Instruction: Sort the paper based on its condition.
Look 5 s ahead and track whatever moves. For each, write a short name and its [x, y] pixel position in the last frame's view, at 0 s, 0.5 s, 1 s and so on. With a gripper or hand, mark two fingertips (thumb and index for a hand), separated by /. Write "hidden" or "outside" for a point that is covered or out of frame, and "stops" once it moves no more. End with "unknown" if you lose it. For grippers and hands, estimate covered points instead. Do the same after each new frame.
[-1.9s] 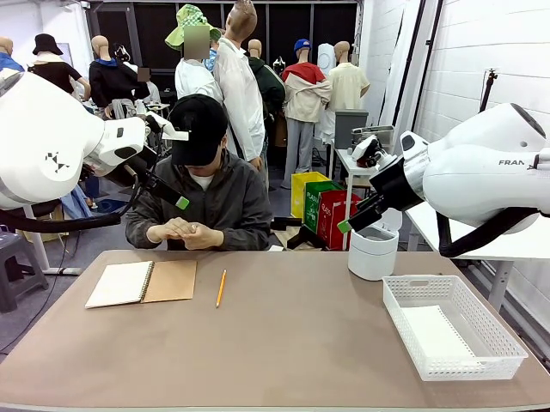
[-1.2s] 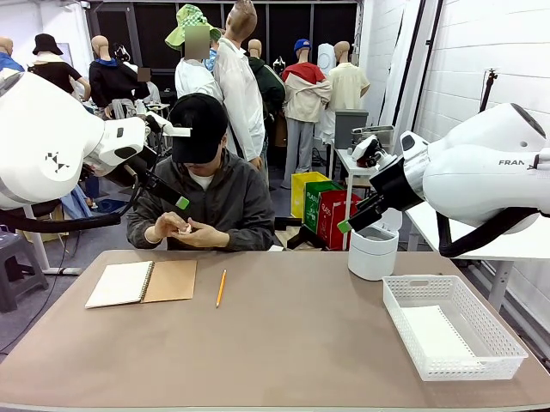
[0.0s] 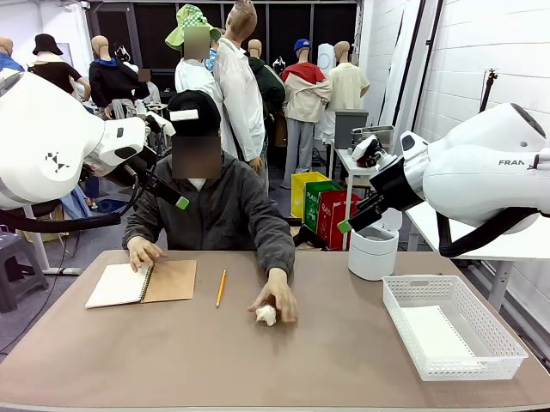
yellow pencil: [221, 288] [221, 288] [219, 287] [208, 280] [179, 259] [135, 260] [97, 258] [107, 266] [111, 257] [119, 262] [127, 267]
hand on the left: [164, 255]/[152, 262] [164, 251]/[157, 257] [161, 251]/[157, 257] [166, 253]/[162, 260] [169, 253]/[167, 263] [135, 261]/[136, 269] [109, 267]/[114, 276] [113, 278]/[108, 285] [129, 278]/[119, 282] [132, 278]/[122, 285] [135, 279]/[126, 288]
hand on the right: [250, 309]/[283, 319] [218, 263]/[229, 271] [206, 263]/[213, 275] [213, 262]/[217, 266] [204, 249]/[207, 254] [182, 248]/[182, 255] [161, 251]/[160, 259] [162, 257]/[161, 264] stops
robot's right gripper: [358, 210]/[341, 228] [358, 210]/[341, 228] [358, 210]/[340, 228] [334, 228]/[320, 247] [308, 253]/[298, 274] [307, 255]/[298, 277] [305, 259]/[296, 281] [288, 273]/[282, 295] [278, 286]/[274, 306] [270, 304]/[268, 324] [267, 310]/[267, 330]

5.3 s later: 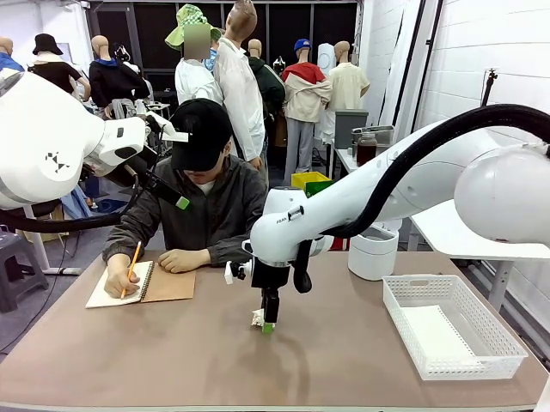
crumpled white paper ball: [263, 318] [263, 318] [262, 318] [274, 283] [293, 243] [352, 211] [359, 212] [366, 218] [372, 224] stops
yellow pencil: [132, 270] [132, 270] [132, 271] [132, 271] [132, 271] [132, 271] [132, 271] [132, 271] [132, 271] [131, 269] [125, 259]
hand on the left: [137, 279]/[128, 290] [137, 280]/[129, 290] [138, 280]/[130, 290] [138, 280]/[130, 290] [138, 280]/[130, 290] [138, 280]/[130, 290] [138, 280]/[130, 290] [138, 280]/[130, 290] [138, 280]/[130, 290] [136, 273]/[125, 284] [128, 263]/[116, 265]
robot's right gripper: [265, 311]/[266, 332] [265, 312]/[267, 332] [264, 315]/[264, 328] [265, 312]/[265, 321] [307, 239]/[304, 248] [360, 210]/[355, 220] [367, 207]/[362, 217] [371, 207]/[366, 217] [380, 217]/[374, 226] [381, 222]/[375, 231] [379, 221]/[373, 230]

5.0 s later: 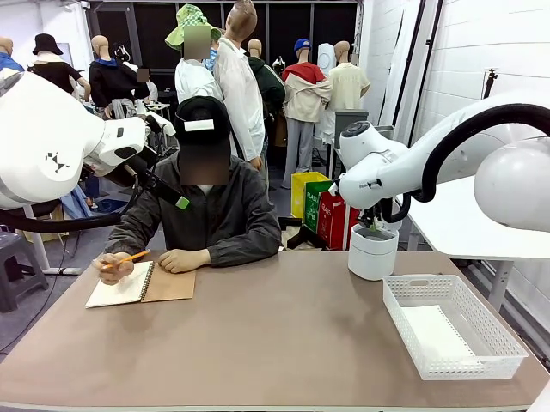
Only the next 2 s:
yellow pencil: [125, 259] [133, 259] [130, 255] [130, 261] [136, 275]
hand on the left: [128, 263]/[116, 265] [129, 269]/[120, 272] [131, 269]/[125, 274] [132, 271]/[128, 277] [132, 276]/[129, 282]

